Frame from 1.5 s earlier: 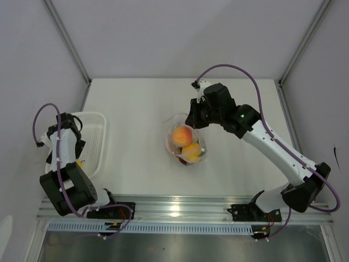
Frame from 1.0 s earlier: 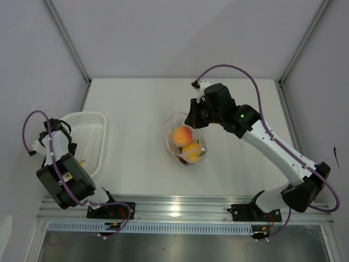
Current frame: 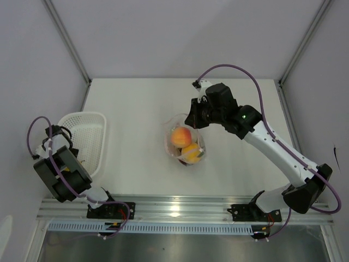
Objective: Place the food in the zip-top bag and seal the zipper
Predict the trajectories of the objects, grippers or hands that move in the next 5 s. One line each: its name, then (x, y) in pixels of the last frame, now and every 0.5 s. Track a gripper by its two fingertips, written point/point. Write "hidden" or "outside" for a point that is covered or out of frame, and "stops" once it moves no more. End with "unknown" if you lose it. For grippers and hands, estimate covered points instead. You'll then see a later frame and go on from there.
yellow pear: (70, 168) (85, 147) (99, 125) (142, 113) (167, 122) (178, 124) (179, 124) (179, 123) (184, 123) (184, 125) (182, 128)
orange with green leaf: (191, 152) (192, 152) (192, 152) (193, 151) (193, 150) (191, 153) (189, 154) (189, 153) (195, 152) (197, 152) (198, 150)
robot's left gripper: (69, 178)/(73, 163) (70, 175)/(73, 165) (84, 144)/(87, 133) (137, 114)/(141, 111) (167, 123)/(170, 126) (177, 126)/(183, 129) (173, 122)/(187, 125) (169, 122)/(187, 125) (155, 119)/(174, 122) (160, 140)/(175, 142) (174, 144)/(176, 144)
robot's right gripper: (186, 122)/(186, 122) (186, 122)/(186, 122) (187, 122)/(187, 122) (186, 122)/(186, 122) (187, 118)/(187, 118) (186, 119)/(186, 119) (187, 119)/(187, 119) (189, 118)/(189, 118) (194, 116)/(194, 116) stops

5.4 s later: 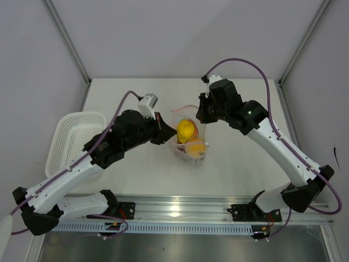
clear zip-top bag: (189, 136) (186, 143) (188, 144) (189, 143) (192, 143) (189, 142) (188, 141) (189, 141) (189, 141) (177, 149) (183, 149)
yellow pear: (185, 130) (183, 150) (184, 155) (183, 157) hidden hidden hidden hidden hidden (162, 162) (175, 163)
peach: (189, 133) (192, 134) (191, 138) (189, 140) (185, 148) (176, 149) (174, 145) (174, 146) (176, 144) (167, 151) (174, 154)
orange with green leaf: (196, 148) (197, 155) (199, 156) (201, 155) (202, 153) (195, 155) (193, 154) (193, 154) (194, 152) (185, 162) (194, 160)
dark red apple: (185, 151) (184, 161) (188, 162) (189, 161) hidden hidden hidden hidden hidden (173, 171) (185, 166)
white vegetable with green leaves: hidden hidden hidden (191, 132) (191, 135) (188, 136) (188, 134) (188, 134) (189, 133) (179, 142) (186, 142)
small toy pineapple: hidden (173, 153) (175, 154) (177, 153) (195, 150) (199, 151) (198, 151) (198, 151) (198, 151) (177, 167) (188, 164)
robot's left gripper: (176, 131)/(176, 131) (174, 135)/(174, 135) (167, 125)/(167, 125) (174, 129)/(174, 129) (166, 130)/(166, 130) (158, 129)/(170, 133) (160, 125)/(173, 128) (163, 129)/(173, 131) (169, 129)/(169, 129) (158, 132)/(158, 132) (161, 139)/(161, 139)
robot's right gripper: (197, 116)/(197, 116) (198, 123)/(198, 123) (200, 112)/(200, 112) (192, 118)/(192, 118) (191, 122)/(191, 122) (186, 123)/(186, 123) (185, 122)/(185, 122) (186, 122)/(186, 122) (189, 120)/(189, 120) (185, 125)/(185, 125) (178, 129)/(182, 127)

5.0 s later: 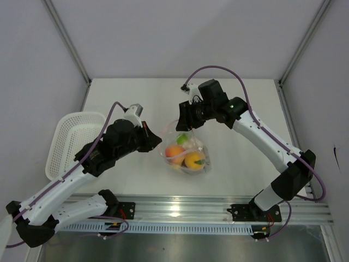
clear zip-top bag: (184, 148) (178, 150) (176, 147) (174, 146) (175, 144) (177, 140) (177, 137) (178, 137) (178, 138) (179, 142) (180, 146)
yellow pear: (176, 163) (163, 153) (160, 150) (158, 149) (165, 139) hidden hidden (166, 132) (167, 135) (168, 137) (169, 139)
peach: (175, 154) (171, 145) (170, 143) (170, 143) (178, 136) (177, 130) (172, 129) (173, 127) (176, 127) (179, 129) (183, 131)
orange with green leaf: (195, 160) (180, 164) (183, 158) (184, 157) (182, 153) (181, 147) (181, 145) (179, 145) (180, 146) (182, 148) (185, 151)
dark red apple: (187, 165) (170, 165) (169, 163) (169, 163) (166, 153) (168, 151) (172, 156) hidden (166, 150) (168, 152) (170, 154)
white vegetable with green leaves: (187, 142) (185, 144) (181, 139) (180, 138) (186, 135) (186, 130) (183, 126) (185, 127) (187, 129) (190, 132) (193, 134)
small toy pineapple: (189, 164) (171, 164) (164, 161) (160, 159) (159, 153) (167, 152) (172, 156) (168, 156) stops
robot's left gripper: (161, 139)/(161, 139) (165, 123)/(165, 123) (166, 120)/(166, 120) (166, 118)/(166, 118) (163, 123)/(163, 123) (169, 120)/(171, 121) (173, 139)/(183, 149) (173, 135)/(190, 145) (148, 113)/(163, 118) (176, 102)/(192, 107) (181, 113)/(193, 118)
robot's right gripper: (177, 129)/(183, 126) (191, 116)/(207, 108) (197, 156)/(208, 145) (193, 161)/(201, 155) (192, 148)/(192, 147) (189, 133)/(189, 133) (186, 130)/(186, 129) (182, 131)/(183, 130) (191, 132)/(191, 132) (191, 139)/(191, 139) (192, 140)/(192, 140)

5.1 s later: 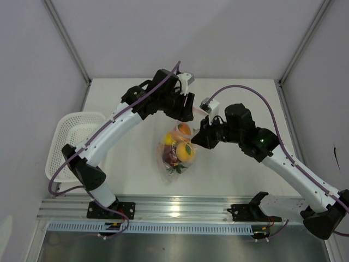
clear zip-top bag: (180, 146) (177, 143) (166, 139) (165, 141) (164, 141) (163, 141) (168, 142) (173, 145) (175, 148) (176, 149) (169, 151)
yellow pear: (170, 139) (166, 140) (153, 145) (151, 144) (151, 144) (149, 144) (155, 148) (161, 152) (163, 154) (163, 154) (157, 152)
peach: (183, 131) (178, 131) (163, 133) (163, 134) (163, 134) (161, 134) (162, 136) (164, 138) (168, 140) stops
orange with green leaf: (185, 152) (185, 148) (178, 144) (176, 147) (175, 148) (175, 147) (179, 144) (183, 145) (184, 149) (183, 151) (178, 155)
dark red apple: (171, 154) (171, 153) (168, 154) (165, 156) (164, 155) (162, 155) (170, 156) (177, 159) (178, 163) (177, 164) (168, 165)
white vegetable with green leaves: (194, 135) (189, 132) (172, 128) (173, 130) (173, 130) (171, 130) (171, 130) (173, 131) (177, 132) (178, 134) (177, 138)
small toy pineapple: (168, 157) (166, 157) (158, 156) (155, 157) (154, 157) (152, 156) (163, 160) (172, 165) (174, 168) (172, 168) (163, 166)
robot's left gripper: (182, 114)/(193, 119) (181, 116)/(181, 116) (158, 119)/(158, 119) (159, 119)/(159, 119) (160, 119)/(160, 119) (160, 119)/(160, 119) (156, 121)/(156, 121) (147, 127)/(152, 128) (153, 127)/(164, 129) (166, 127)/(166, 127) (163, 127)/(163, 127)
robot's right gripper: (192, 140)/(192, 140) (194, 138)/(197, 137) (190, 147)/(203, 137) (181, 153)/(192, 143) (180, 144)/(186, 138) (180, 145)/(184, 141) (182, 139)/(182, 139) (184, 136)/(184, 136) (183, 141)/(183, 141) (186, 140)/(186, 140) (184, 148)/(189, 137)

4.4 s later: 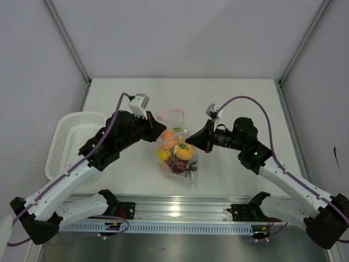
clear zip-top bag: (177, 148) (170, 150) (164, 152) (163, 150) (168, 147) (174, 147) (174, 150) (174, 151) (173, 152) (173, 153) (174, 155)
yellow pear: (164, 154) (158, 152) (153, 151) (151, 151) (156, 153) (162, 156) (162, 158) (162, 158) (162, 158) (161, 158) (161, 161)
peach: (169, 140) (167, 141) (165, 143) (162, 142) (162, 141) (165, 142) (164, 145) (163, 145) (163, 145) (162, 146) (162, 149)
orange with green leaf: (184, 150) (179, 155) (174, 159) (175, 155) (180, 149) (182, 149) (180, 152) stops
dark red apple: (178, 164) (170, 164) (162, 165) (162, 163) (171, 161) (178, 163) (176, 166) stops
white vegetable with green leaves: (178, 133) (177, 137) (175, 141) (172, 138) (171, 133) (173, 133) (173, 136) hidden hidden hidden hidden
small toy pineapple: (174, 168) (164, 167) (155, 165) (152, 165) (162, 165) (174, 166) (175, 167) stops
robot's left gripper: (166, 127)/(166, 127) (163, 127)/(163, 127) (163, 127)/(163, 127) (163, 127)/(163, 127) (148, 130)/(159, 132) (156, 111)/(168, 134) (176, 114)/(177, 140) (182, 122)/(176, 145) (190, 127)/(183, 146) (185, 137)/(180, 152) (177, 141)/(177, 141)
robot's right gripper: (185, 140)/(185, 140) (185, 147)/(190, 136) (174, 156)/(180, 146) (177, 145)/(178, 145) (182, 132)/(182, 131) (178, 138)/(178, 137) (180, 143)/(180, 142) stops

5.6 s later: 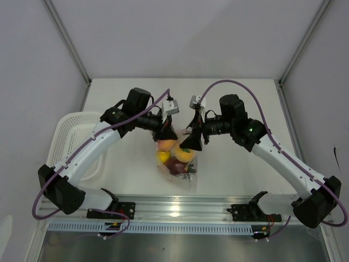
clear zip-top bag: (176, 156) (170, 153) (171, 153) (170, 154) (172, 158) (172, 161) (172, 161) (173, 161) (175, 161) (179, 162) (181, 163)
yellow pear: (164, 156) (161, 163) (161, 164) (161, 166) (166, 170) (168, 174) (167, 174) (167, 173) (168, 172) (173, 173) (176, 175)
peach: (166, 144) (158, 151) (158, 151) (157, 153) (159, 159) (160, 163) (159, 162) (159, 161) (160, 160) (164, 162) (166, 165)
dark red apple: (176, 165) (178, 165) (178, 165) (179, 166) (183, 168) (185, 170) (184, 170) (184, 170) (186, 170) (191, 171) (194, 171)
small toy pineapple: (176, 170) (178, 167) (178, 168) (178, 168) (183, 170) (186, 171) (184, 172) (184, 173) (186, 174) (191, 174) (195, 172)
robot's left gripper: (177, 138)/(177, 138) (173, 138)/(173, 138) (174, 139)/(174, 139) (172, 139)/(172, 139) (174, 119)/(178, 130) (179, 125)/(182, 136) (180, 126)/(184, 136) (181, 130)/(183, 135) (182, 133)/(182, 133) (183, 135)/(183, 135) (184, 140)/(184, 140)
robot's right gripper: (180, 146)/(182, 134) (183, 148)/(188, 138) (176, 140)/(178, 135) (175, 140)/(175, 140) (174, 143)/(174, 143) (174, 145)/(174, 145) (172, 144)/(172, 144) (172, 143)/(172, 143) (174, 142)/(174, 142) (178, 141)/(178, 141) (176, 146)/(176, 144)

